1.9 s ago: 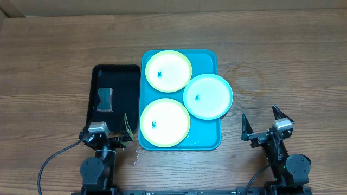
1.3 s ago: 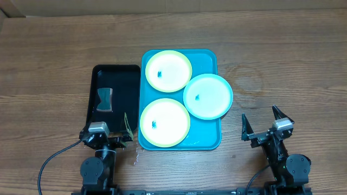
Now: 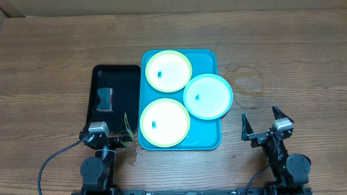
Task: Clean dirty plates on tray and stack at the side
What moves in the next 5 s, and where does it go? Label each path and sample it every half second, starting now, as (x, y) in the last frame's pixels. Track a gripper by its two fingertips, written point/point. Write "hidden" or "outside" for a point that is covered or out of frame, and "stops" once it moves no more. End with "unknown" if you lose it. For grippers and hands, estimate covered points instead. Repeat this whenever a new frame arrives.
robot's left gripper: (95, 116)/(123, 113) (95, 116)/(123, 113) (95, 116)/(123, 113) (95, 116)/(123, 113) (95, 116)/(123, 113) (91, 111)/(120, 109) (88, 113)/(120, 114) (77, 105)/(113, 105) (95, 101)/(126, 96) (111, 105)/(111, 105) (101, 110)/(125, 104)
robot's right gripper: (243, 114)/(272, 107) (243, 114)/(272, 107) (243, 114)/(272, 107) (243, 114)/(272, 107) (243, 114)/(272, 107) (245, 113)/(273, 105) (249, 113)/(278, 106) (258, 103)/(290, 96) (237, 88)/(262, 90) (220, 100)/(227, 101) (193, 115)/(202, 115)

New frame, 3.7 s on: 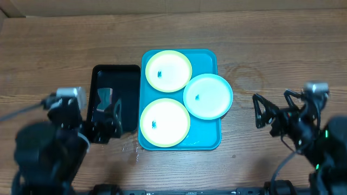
robot's left gripper: (84, 99)/(119, 98) (101, 104)/(124, 100) (106, 108)/(117, 105) (101, 110)/(126, 104) (102, 110)/(126, 105) (102, 110)/(126, 105) (100, 107)/(122, 102) (99, 100)/(112, 96) (100, 98)/(110, 95) (103, 102)/(110, 100) (104, 101)/(111, 99)
robot's right gripper: (253, 95)/(282, 91) (229, 91)/(248, 95) (207, 108)/(216, 109) (187, 120)/(196, 120) (188, 119)/(195, 119) (190, 123)/(192, 123) stops

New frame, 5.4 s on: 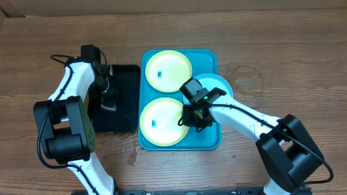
green-topped sponge: (109, 100) (109, 100) (109, 100) (110, 100) (107, 91) (105, 83) (104, 78) (104, 76) (118, 81) (140, 100) (153, 115)
robot's left gripper: (110, 99)/(118, 97) (108, 97)/(114, 95) (108, 98)/(112, 97) (111, 100)/(111, 100) (101, 74)/(102, 74) (103, 79)/(104, 79) (105, 80)/(105, 80) (104, 78)/(104, 78) (114, 78)/(114, 78) (150, 100)/(150, 100) (154, 115)/(155, 115)

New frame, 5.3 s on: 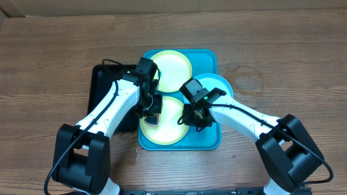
green-topped sponge: (152, 115) (152, 115) (153, 116) (152, 116) (153, 119) (157, 118) (156, 120) (166, 121) (156, 115) (155, 120) (156, 121)
robot's left gripper: (153, 114)/(153, 114) (153, 114)/(153, 114) (155, 115)/(155, 115) (151, 114)/(151, 114) (152, 120)/(153, 120) (166, 121)/(166, 121) (153, 120)/(154, 120) (171, 124)/(171, 124) (157, 113)/(157, 113) (157, 121)/(158, 121) (158, 121)/(158, 121)
robot's right gripper: (189, 122)/(192, 122) (190, 122)/(190, 122) (190, 122)/(190, 122) (190, 122)/(190, 122) (190, 122)/(190, 122) (190, 122)/(190, 122) (190, 122)/(190, 122) (191, 122)/(191, 122) (190, 122)/(191, 122) (179, 120)/(202, 123) (178, 120)/(202, 123)

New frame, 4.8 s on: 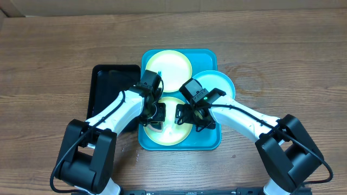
green-topped sponge: (156, 121) (156, 121) (156, 121) (156, 121) (156, 121) (156, 121) (161, 121) (160, 120) (153, 118) (160, 118) (167, 115)
robot's left gripper: (158, 121)/(158, 121) (158, 121)/(158, 121) (158, 122)/(158, 122) (158, 122)/(158, 122) (158, 121)/(158, 121) (158, 122)/(158, 122) (159, 121)/(159, 121) (167, 115)/(168, 115) (153, 117)/(153, 117) (168, 123)/(168, 123) (162, 114)/(162, 114)
robot's right gripper: (178, 120)/(202, 123) (178, 120)/(202, 123) (178, 120)/(202, 123) (178, 120)/(202, 123) (177, 120)/(201, 124) (192, 124)/(192, 124) stops

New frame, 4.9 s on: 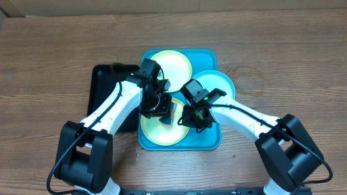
green-topped sponge: (169, 114) (160, 117) (166, 119) (162, 119) (157, 118) (159, 117) (158, 117) (159, 121) (166, 113) (144, 104) (115, 95)
robot's left gripper: (167, 114)/(167, 114) (159, 115)/(159, 115) (167, 120)/(167, 120) (161, 108)/(161, 108) (157, 117)/(158, 117) (169, 123)/(169, 123) (157, 116)/(157, 116) (159, 121)/(160, 121) (170, 118)/(170, 118) (126, 93)/(126, 93) (114, 93)/(114, 93)

